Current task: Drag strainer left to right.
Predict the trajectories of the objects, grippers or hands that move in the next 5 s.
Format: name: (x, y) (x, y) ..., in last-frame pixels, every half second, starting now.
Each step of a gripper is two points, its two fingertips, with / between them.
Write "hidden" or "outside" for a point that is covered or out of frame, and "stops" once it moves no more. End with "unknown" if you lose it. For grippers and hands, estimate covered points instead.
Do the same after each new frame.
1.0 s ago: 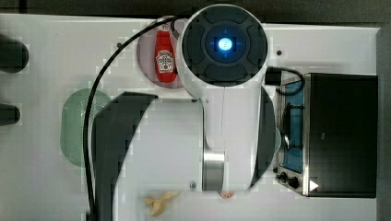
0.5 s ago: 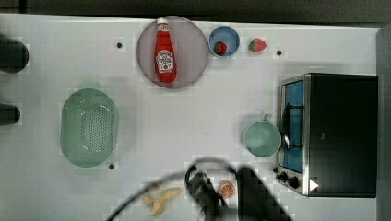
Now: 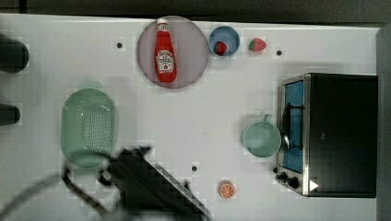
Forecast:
green oval strainer: (89, 127) (89, 127) (89, 127) (89, 128) (90, 132) (92, 131) (104, 132) (120, 132) (147, 129) (169, 129) (186, 130)
gripper: (177, 193)/(138, 157) (115, 164)/(91, 141) (90, 164)/(76, 138) (91, 158)/(87, 132) (109, 155)/(108, 131) (112, 147)/(112, 123) (126, 150)/(126, 126) (142, 146)/(143, 121) (165, 142)/(166, 118) (188, 142)/(190, 117) (204, 139)/(205, 114)

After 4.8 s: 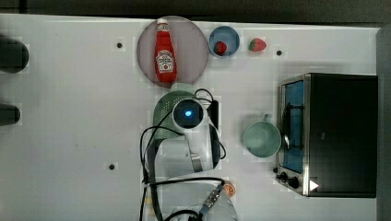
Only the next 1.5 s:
green oval strainer: (179, 129) (196, 130) (212, 130) (215, 128)
gripper: (197, 140)/(198, 116) (217, 145)/(219, 122) (230, 139)/(230, 114) (233, 143)/(231, 118)

